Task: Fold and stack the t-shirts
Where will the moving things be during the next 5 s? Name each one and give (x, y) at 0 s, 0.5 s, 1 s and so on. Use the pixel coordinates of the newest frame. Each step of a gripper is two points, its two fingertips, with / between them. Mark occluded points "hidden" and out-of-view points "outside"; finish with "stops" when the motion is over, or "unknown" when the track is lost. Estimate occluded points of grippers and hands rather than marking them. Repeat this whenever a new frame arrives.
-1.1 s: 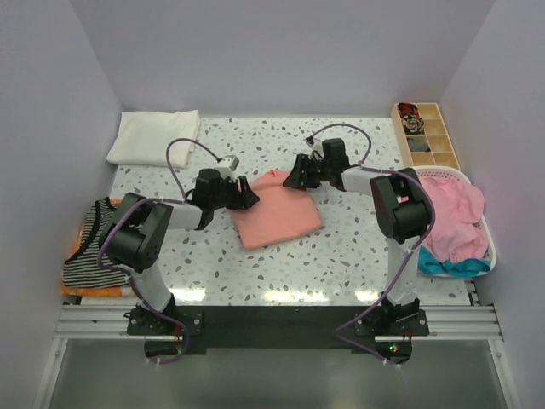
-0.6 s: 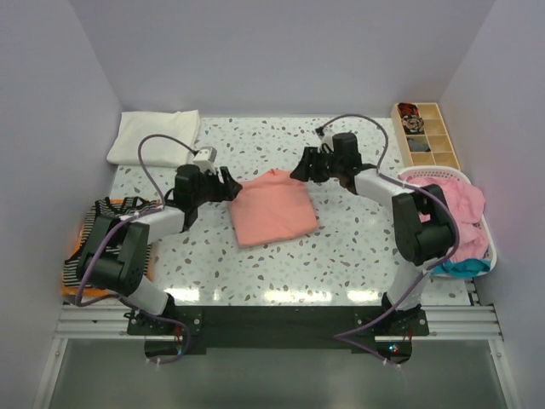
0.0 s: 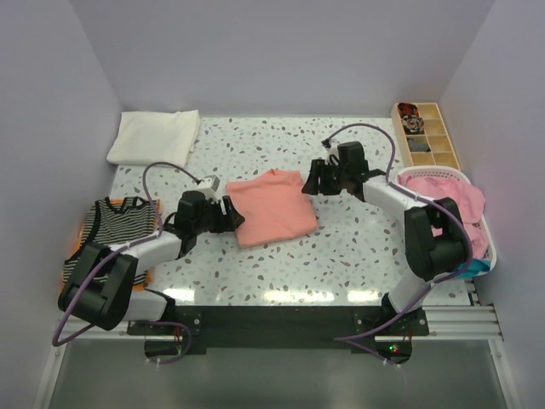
folded salmon-pink t-shirt: (272, 209) (272, 209) (278, 213) (278, 209) (278, 209) (282, 212) (280, 202) (254, 171) (193, 134) (163, 128) (160, 136)
robot's left gripper: (227, 218)/(243, 218) (230, 219)/(246, 218) (250, 223)/(255, 223) (251, 199)/(264, 200) (238, 203)/(260, 205) (259, 201)/(273, 206) (269, 207)/(269, 207) (238, 139)/(239, 139) (171, 101)/(172, 101) (127, 117)/(144, 117) (111, 122)/(140, 118)
robot's right gripper: (303, 190)/(315, 190) (301, 202)/(312, 202) (295, 211)/(305, 212) (302, 220)/(313, 221) (308, 214)/(321, 214) (308, 216)/(321, 218) (305, 216)/(317, 217) (307, 217)/(320, 219) (306, 217)/(318, 218) (300, 212)/(311, 213) (303, 213)/(314, 214)

